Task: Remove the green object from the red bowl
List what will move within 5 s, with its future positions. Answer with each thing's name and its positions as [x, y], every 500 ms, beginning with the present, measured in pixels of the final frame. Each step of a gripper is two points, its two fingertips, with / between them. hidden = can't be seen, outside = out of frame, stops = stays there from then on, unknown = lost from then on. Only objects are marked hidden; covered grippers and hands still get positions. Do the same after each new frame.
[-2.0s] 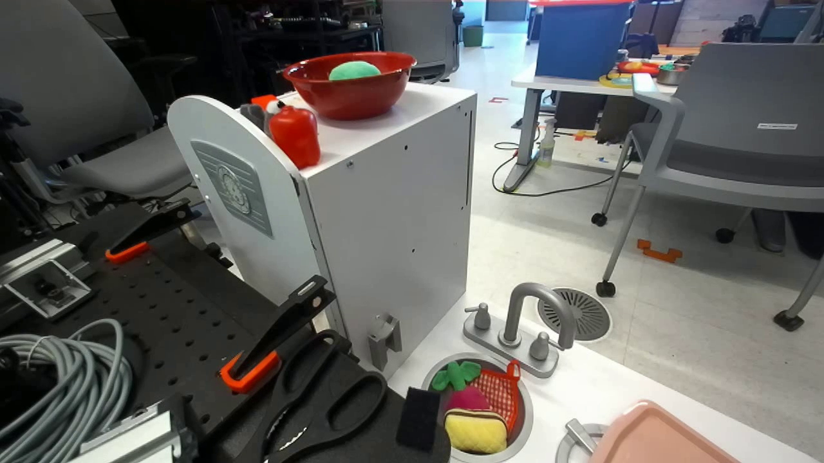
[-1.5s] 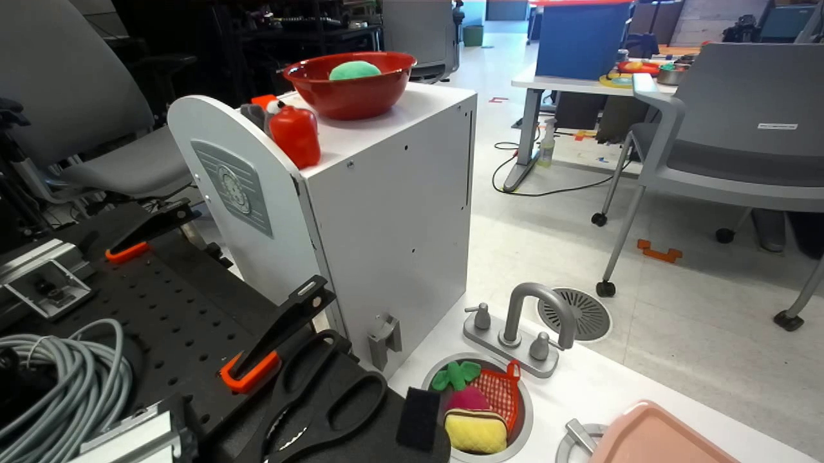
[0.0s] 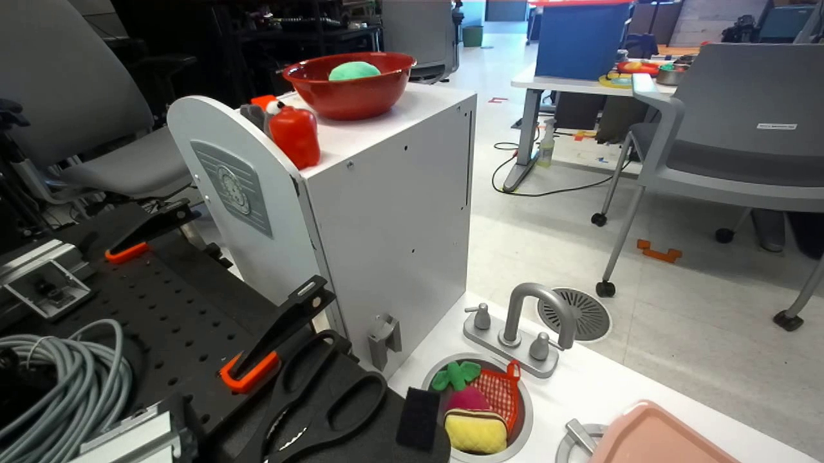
green plush ball: [355, 81] [355, 81] [355, 81] [355, 81] [355, 81] [355, 81] [355, 80] [353, 80] [352, 79] [360, 44] [377, 3]
black robot gripper: outside outside outside outside [381, 12]/[342, 5] [378, 35]/[339, 25] [371, 56]/[337, 43] [362, 70]/[337, 56] [353, 85]/[337, 69] outside outside

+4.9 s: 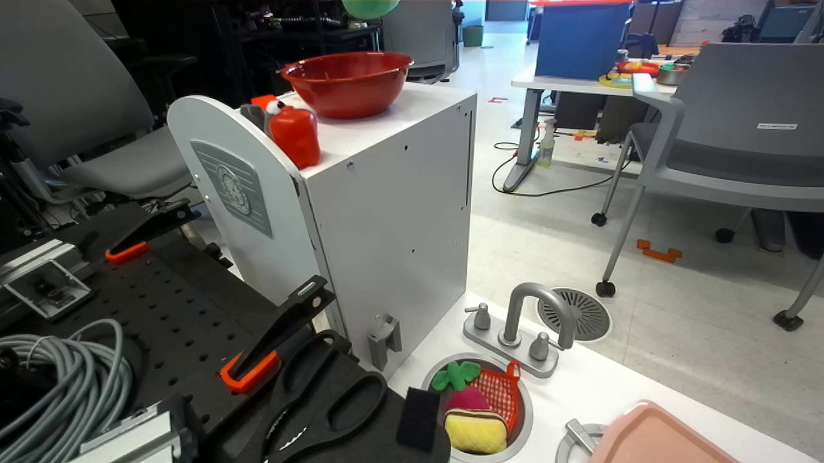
green plush ball: [369, 3] [429, 3] [488, 3] [546, 5] [586, 19] [635, 7] [608, 3] [569, 29] [539, 138] hidden hidden

